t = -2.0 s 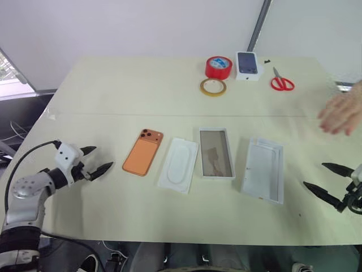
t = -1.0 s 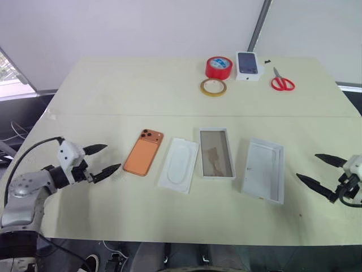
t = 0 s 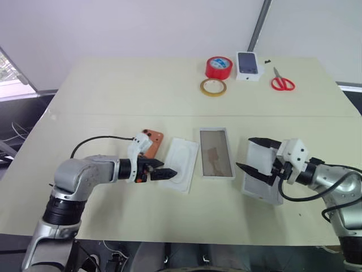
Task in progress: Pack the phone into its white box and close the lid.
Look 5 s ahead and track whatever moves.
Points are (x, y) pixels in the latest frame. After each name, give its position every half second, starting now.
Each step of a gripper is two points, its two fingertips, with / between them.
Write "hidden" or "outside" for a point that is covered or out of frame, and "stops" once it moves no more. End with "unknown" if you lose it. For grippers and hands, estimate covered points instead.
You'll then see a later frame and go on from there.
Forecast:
white insert tray: (178, 165) (182, 167) (178, 155) (182, 137) (187, 130) (192, 136) (197, 142) (198, 145) stops
white box base with brown interior: (217, 154) (217, 154) (217, 154) (205, 152) (197, 147) stops
white box lid with orange phone picture: (264, 172) (265, 172) (263, 171) (251, 168) (240, 167) (240, 168) (240, 168) (242, 169) stops
left gripper: (165, 164)/(178, 173) (169, 169)/(172, 168) (166, 159)/(169, 157) (169, 143)/(172, 141) (175, 136)/(177, 135) (180, 141)/(182, 140) (185, 146)/(187, 145) (174, 143)/(179, 145) (151, 136)/(160, 143) (141, 133)/(151, 144) (138, 131)/(148, 140)
right gripper: (248, 139)/(235, 163) (245, 137)/(232, 161) (221, 163)/(219, 190) (203, 170)/(201, 182) (196, 166)/(194, 171) (207, 159)/(204, 168) (218, 153)/(215, 166) (213, 153)/(211, 163) (201, 156)/(201, 159) (195, 155)/(195, 156) (189, 143)/(189, 144)

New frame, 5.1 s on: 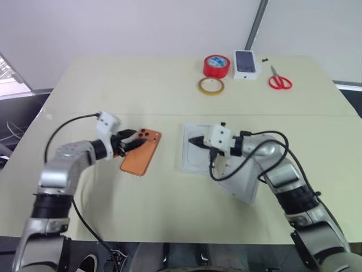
orange phone: (141, 152) (139, 152) (139, 152) (139, 152) (137, 152) (141, 149) (142, 139) (144, 139) (153, 133) (163, 127) (170, 135)
white insert tray: (197, 147) (195, 148) (195, 148) (193, 148) (191, 148) (195, 148) (195, 148) (194, 147) (186, 145) (179, 142) (179, 142)
white box base with brown interior: (197, 148) (195, 149) (195, 149) (193, 150) (191, 149) (195, 149) (195, 149) (194, 149) (186, 146) (179, 143) (179, 143)
left gripper: (137, 131)/(147, 139) (130, 144)/(132, 143) (137, 149)/(143, 148) (143, 153)/(151, 152) (141, 153)/(144, 152) (144, 149)/(148, 148) (145, 139)/(148, 137) (147, 139)/(151, 138) (156, 133)/(160, 131) (166, 128)/(169, 125) (173, 135)/(176, 134)
right gripper: (188, 140)/(188, 141) (158, 143)/(158, 145) (156, 146)/(156, 148) (154, 147)/(154, 149) (157, 145)/(157, 149) (176, 144)/(174, 156) (192, 168)/(191, 175) (192, 168)/(192, 177) (184, 162)/(183, 177) (176, 155)/(174, 177) (214, 129)/(207, 150)

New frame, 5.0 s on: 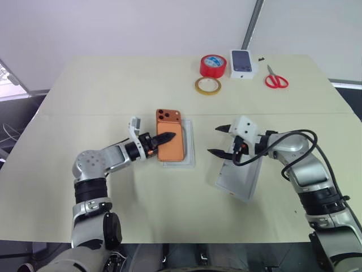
orange phone: (170, 135) (174, 141) (175, 142) (176, 141) (177, 142) (177, 142) (180, 144) (189, 152) (214, 162) (239, 167) (244, 170)
white box base with brown interior: (179, 143) (178, 143) (176, 144) (176, 144) (177, 144) (177, 144) (180, 145) (189, 153) (214, 164) (239, 168) (244, 171)
white box lid with orange phone picture: (240, 169) (240, 169) (240, 169) (240, 169) (240, 169) (241, 170) (243, 171) (246, 171) (264, 176) (288, 179) (294, 177)
left gripper: (173, 135)/(176, 134) (179, 137)/(187, 134) (180, 145)/(188, 144) (179, 144)/(187, 144) (174, 142)/(181, 141) (165, 136)/(169, 135) (154, 140)/(156, 140) (173, 150)/(174, 150) (198, 156)/(199, 157) (221, 163)/(223, 164) (225, 173)/(227, 173)
right gripper: (214, 129)/(207, 150) (212, 129)/(203, 150) (206, 130)/(198, 151) (205, 130)/(196, 150) (204, 128)/(195, 149) (202, 130)/(195, 147) (198, 141)/(198, 142) (204, 154)/(204, 155) (229, 167)/(229, 169) (253, 168)/(253, 170) (257, 165)/(258, 167)

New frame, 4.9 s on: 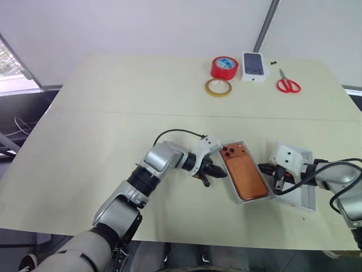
orange phone: (244, 171) (242, 167) (240, 167) (240, 167) (239, 167) (237, 166) stops
white box base with brown interior: (245, 172) (242, 168) (240, 168) (240, 168) (240, 168) (237, 167) stops
white box lid with orange phone picture: (294, 177) (294, 177) (294, 176) (298, 178) (306, 180) (303, 178) (303, 178) (303, 177) (300, 176) (283, 151) (247, 122)
left gripper: (226, 175)/(227, 175) (223, 165)/(225, 166) (220, 165)/(222, 166) (215, 157)/(217, 158) (196, 145)/(198, 149) (173, 146)/(177, 167) (165, 149)/(166, 177) (164, 152)/(166, 181) (166, 151)/(169, 180) (168, 148)/(171, 175) (172, 138)/(178, 165)
right gripper: (257, 165)/(258, 167) (257, 165)/(258, 168) (255, 165)/(256, 168) (260, 173)/(260, 175) (275, 186)/(275, 187) (277, 184)/(273, 184) (276, 179)/(271, 180) (274, 185)/(269, 186) (285, 184)/(282, 182) (271, 158)/(268, 156) (237, 130)/(235, 128)

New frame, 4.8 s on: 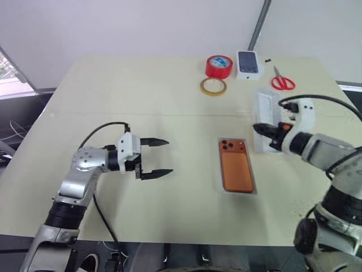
white box lid with orange phone picture: (268, 121) (214, 124) (203, 155) (203, 158) (210, 159) (225, 165) (231, 168) (233, 167) (236, 165) stops
left gripper: (170, 143)/(174, 170) (176, 131)/(184, 158) (178, 131)/(186, 152) (192, 151)/(193, 152) (203, 150)/(204, 151) (217, 149)/(218, 150) (222, 151)/(223, 152) (216, 156)/(217, 157) (213, 158)/(214, 159) (214, 156)/(215, 157) (215, 153)/(216, 155)
right gripper: (255, 128)/(253, 126) (210, 133)/(208, 130) (200, 160)/(197, 159) (201, 160)/(198, 158) (208, 156)/(205, 154) (246, 143)/(244, 141) (253, 144)/(251, 143) (250, 147)/(249, 148) (248, 148)/(249, 150) (249, 150)/(249, 152) (250, 152)/(250, 154)

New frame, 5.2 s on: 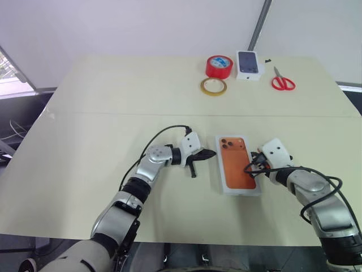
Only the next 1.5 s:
left gripper: (215, 152)/(217, 154) (228, 128)/(229, 130) (226, 144)/(228, 150) (169, 126)/(180, 146)
right gripper: (250, 153)/(250, 155) (251, 141)/(251, 143) (235, 165)/(235, 168) (262, 144)/(246, 162)

